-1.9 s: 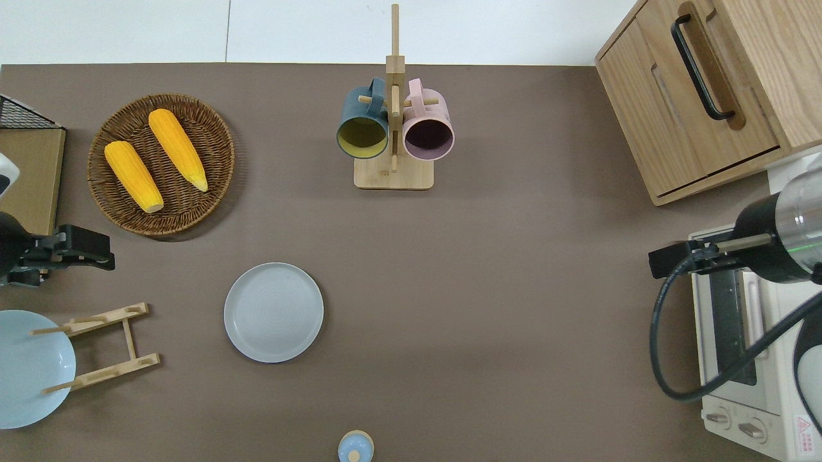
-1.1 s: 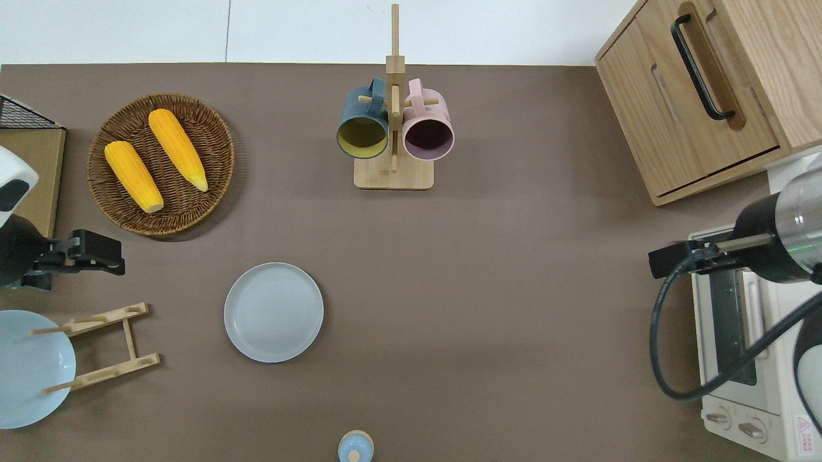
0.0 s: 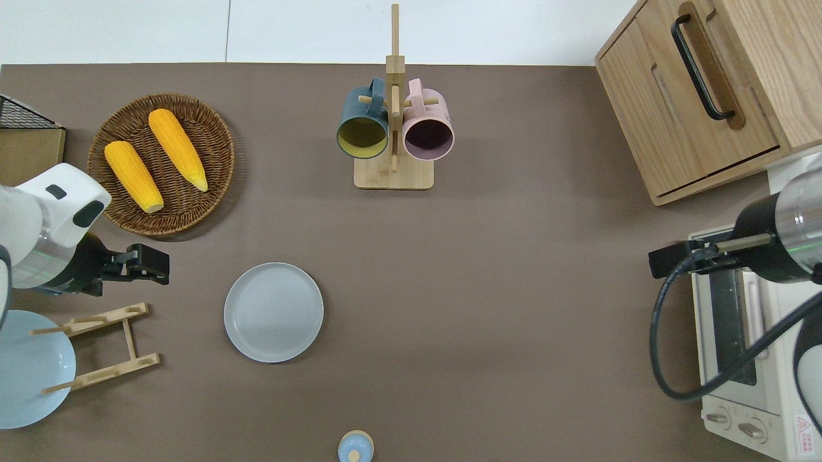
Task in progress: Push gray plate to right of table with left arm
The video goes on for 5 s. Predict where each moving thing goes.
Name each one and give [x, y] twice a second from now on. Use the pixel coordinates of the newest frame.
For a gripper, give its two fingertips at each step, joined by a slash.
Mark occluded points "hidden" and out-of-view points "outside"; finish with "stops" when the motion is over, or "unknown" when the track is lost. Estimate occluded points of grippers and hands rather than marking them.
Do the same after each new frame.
gray plate: [274, 312] [274, 312] [274, 312] [274, 312] [274, 312] [274, 312] [277, 311] [279, 310] [287, 309] [325, 304] [351, 305]
left gripper: [168, 272]/[168, 282] [194, 280]/[194, 291] [220, 288]/[219, 299] [243, 295]/[243, 305] [258, 299]/[258, 310] [259, 301]/[259, 311] [256, 302]/[257, 312] [254, 302]/[255, 314] [260, 303]/[262, 314] [302, 303]/[307, 315] [330, 305]/[336, 317]

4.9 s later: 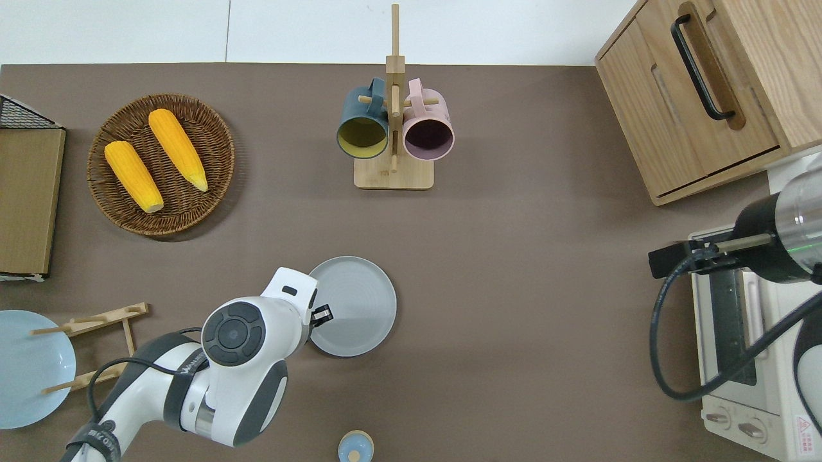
gray plate: [348, 305] [369, 305] [403, 306] [463, 310] [494, 309] [507, 309] [521, 309] [528, 309] stops
left gripper: [327, 305]/[333, 317] [350, 305]/[356, 316] [387, 308]/[394, 318] [452, 313]/[460, 323] [484, 312]/[493, 321] [497, 314]/[507, 322] [511, 316]/[521, 323] [519, 313]/[529, 320] [504, 296]/[514, 303] [438, 253]/[446, 262] [359, 217]/[364, 227]

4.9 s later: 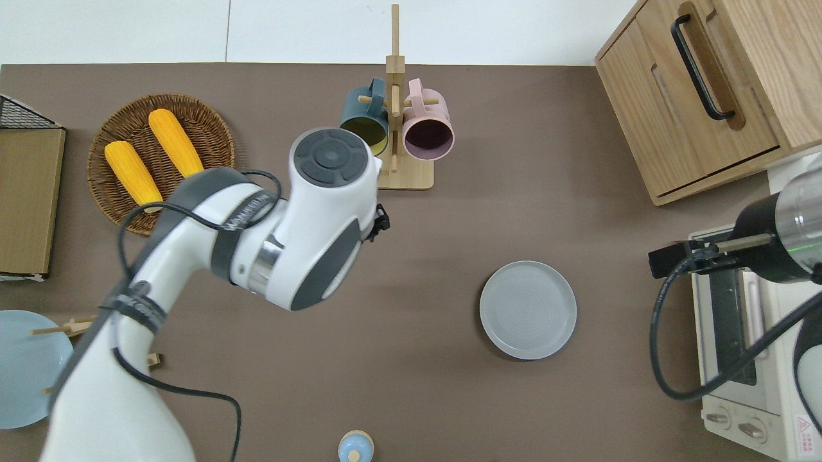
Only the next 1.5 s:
left gripper: [381, 216]/[388, 226] [215, 225]/[212, 237] [171, 237]/[168, 248] [134, 249]/[133, 260]

